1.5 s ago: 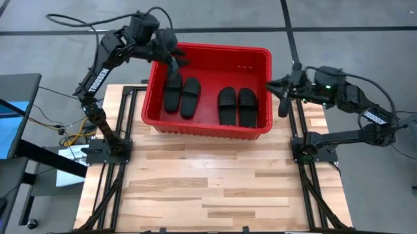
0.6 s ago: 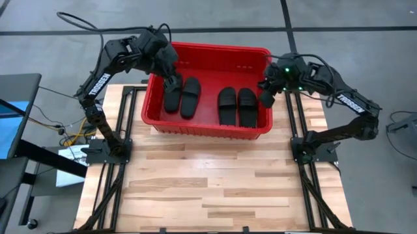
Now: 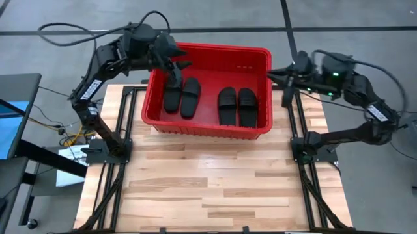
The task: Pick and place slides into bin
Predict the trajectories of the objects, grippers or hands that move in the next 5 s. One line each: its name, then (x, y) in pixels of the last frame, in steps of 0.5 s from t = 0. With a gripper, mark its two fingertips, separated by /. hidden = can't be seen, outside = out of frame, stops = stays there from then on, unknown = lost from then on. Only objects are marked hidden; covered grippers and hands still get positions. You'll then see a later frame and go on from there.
robot's left gripper: (188, 53)/(192, 62) (178, 55)/(182, 65) (167, 61)/(170, 70) (167, 64)/(170, 74) (170, 93)/(172, 101) (162, 107)/(163, 115) (160, 114)/(162, 122) (160, 123)/(160, 131) (159, 125)/(159, 133) (159, 124)/(160, 132) (161, 133)/(162, 141)
robot's right gripper: (266, 75)/(267, 72) (278, 85)/(279, 82) (281, 88)/(282, 85) (278, 89)/(279, 86) (277, 109)/(277, 107) (279, 119)/(278, 117) (273, 129)/(272, 127) (274, 136)/(274, 134) (268, 141)/(267, 139) (264, 146)/(263, 144) (264, 146)/(263, 145)

